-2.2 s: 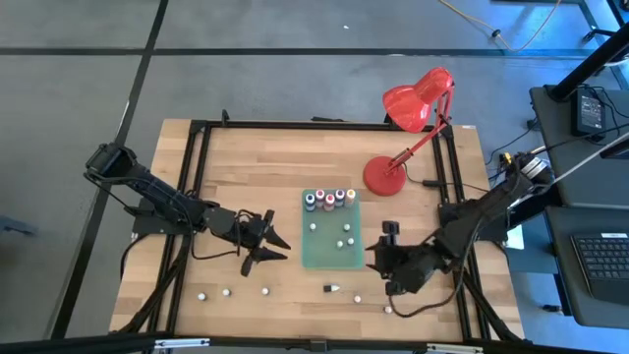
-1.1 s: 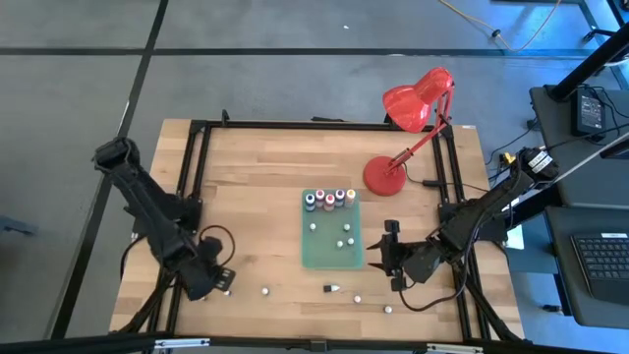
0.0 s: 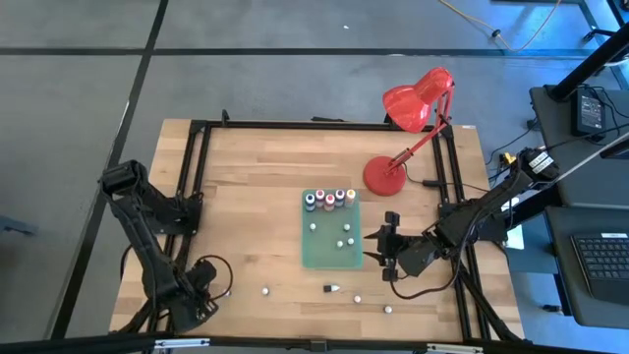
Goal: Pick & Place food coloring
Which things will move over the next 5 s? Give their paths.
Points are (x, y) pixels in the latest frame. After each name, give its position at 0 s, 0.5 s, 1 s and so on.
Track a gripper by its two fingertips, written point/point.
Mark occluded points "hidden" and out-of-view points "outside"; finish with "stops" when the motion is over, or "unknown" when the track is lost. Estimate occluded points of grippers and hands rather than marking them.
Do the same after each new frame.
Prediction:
small white-capped food coloring bottle: (226, 292) (226, 292) (226, 292) (226, 292) (226, 292) (226, 292) hidden hidden hidden (266, 285) (266, 285)
robot's left gripper: (198, 289)/(203, 295) (199, 288)/(204, 295) (200, 290)/(202, 299) (203, 291)/(203, 300) (204, 290)/(203, 299) (203, 293)/(203, 303) (202, 296)/(202, 300) (247, 281)/(248, 285) (306, 239)/(306, 243) (314, 234)/(313, 238) (312, 238)/(311, 242)

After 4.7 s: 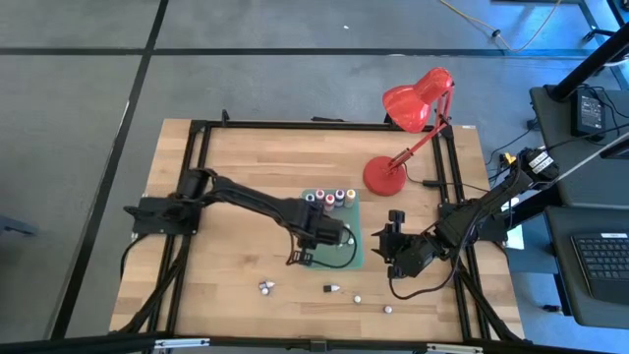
robot's left gripper: (314, 235)/(313, 239) (312, 238)/(311, 243) (312, 238)/(311, 244) (311, 239)/(309, 247) (312, 230)/(311, 239) (323, 237)/(321, 246) (317, 244)/(315, 253) stops
robot's right gripper: (372, 249)/(372, 236) (372, 250)/(373, 237) (373, 253)/(373, 239) (374, 261)/(373, 248) (380, 276)/(377, 261) (397, 314)/(392, 300) (392, 315)/(388, 301) (391, 315)/(388, 301) stops

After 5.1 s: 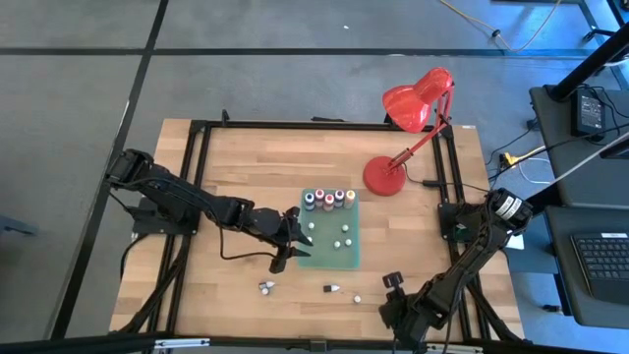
robot's left gripper: (313, 246)/(311, 255) (313, 246)/(310, 255) (313, 246)/(311, 255) (312, 246)/(311, 255) (312, 246)/(311, 255) (312, 246)/(310, 255) (312, 246)/(310, 255) (311, 246)/(310, 255) (313, 246)/(311, 255) (316, 246)/(313, 260) (281, 262)/(282, 276)
robot's right gripper: (389, 311)/(387, 304) (388, 311)/(386, 305) (375, 285)/(374, 280) (339, 239)/(338, 235) (334, 232)/(334, 228) (335, 234)/(334, 229) (334, 235)/(333, 228) (335, 234)/(334, 227) (364, 247)/(365, 238) (373, 249)/(373, 241) (373, 248)/(373, 240)

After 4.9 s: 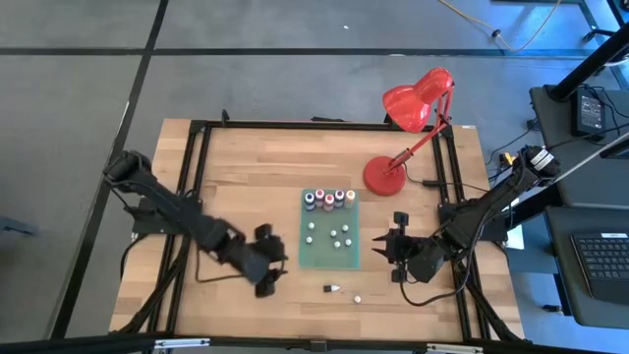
robot's left gripper: (288, 256)/(289, 270) (270, 284)/(269, 298) (267, 286)/(264, 300) (267, 287)/(266, 296) (272, 287)/(272, 290) (319, 249)/(319, 252) (326, 221)/(326, 224) (324, 225)/(325, 227) (324, 225)/(325, 230) (327, 224)/(328, 229) (328, 230)/(328, 236)
robot's right gripper: (373, 249)/(373, 241) (372, 246)/(373, 237) (371, 243)/(373, 235) (372, 243)/(373, 235) (372, 243)/(373, 235) (373, 242)/(375, 234) (374, 241)/(376, 234) (374, 241)/(376, 233) (374, 241)/(376, 233) (375, 243)/(376, 235) (373, 270)/(371, 261)

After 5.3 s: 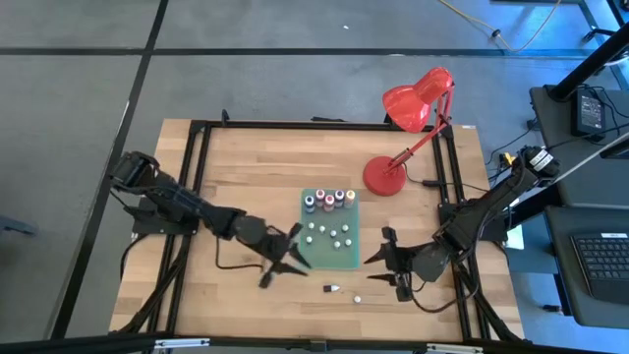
small white-capped food coloring bottle: (357, 299) (357, 299) (357, 299) hidden hidden hidden hidden hidden (344, 218) stops
robot's left gripper: (313, 269)/(309, 275) (306, 261)/(303, 267) (306, 260)/(303, 266) (306, 260)/(303, 266) (306, 261)/(303, 267) (306, 261)/(303, 267) (305, 261)/(302, 267) (304, 262)/(301, 268) (304, 262)/(301, 268) (304, 262)/(301, 268) (293, 261)/(292, 265)
robot's right gripper: (368, 277)/(365, 264) (364, 308)/(357, 288) (362, 312)/(356, 294) (361, 307)/(357, 295) (357, 302)/(355, 297) (355, 298)/(353, 295) (342, 244)/(341, 241) (337, 223)/(337, 220) (342, 219)/(343, 215) (342, 221)/(343, 215) (349, 215)/(350, 208)

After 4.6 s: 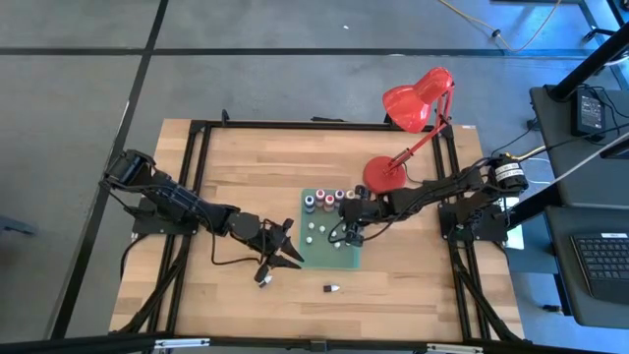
robot's left gripper: (304, 262)/(301, 268) (287, 260)/(287, 264) (268, 277)/(272, 281) (267, 279)/(271, 283) (269, 276)/(273, 281) (268, 273)/(275, 282) (263, 271)/(270, 281) (264, 270)/(270, 281) (266, 272)/(271, 283) (264, 273)/(268, 282) (271, 268)/(272, 270)
robot's right gripper: (342, 221)/(343, 214) (354, 214)/(356, 207) (362, 216)/(364, 209) (364, 217)/(366, 210) stops

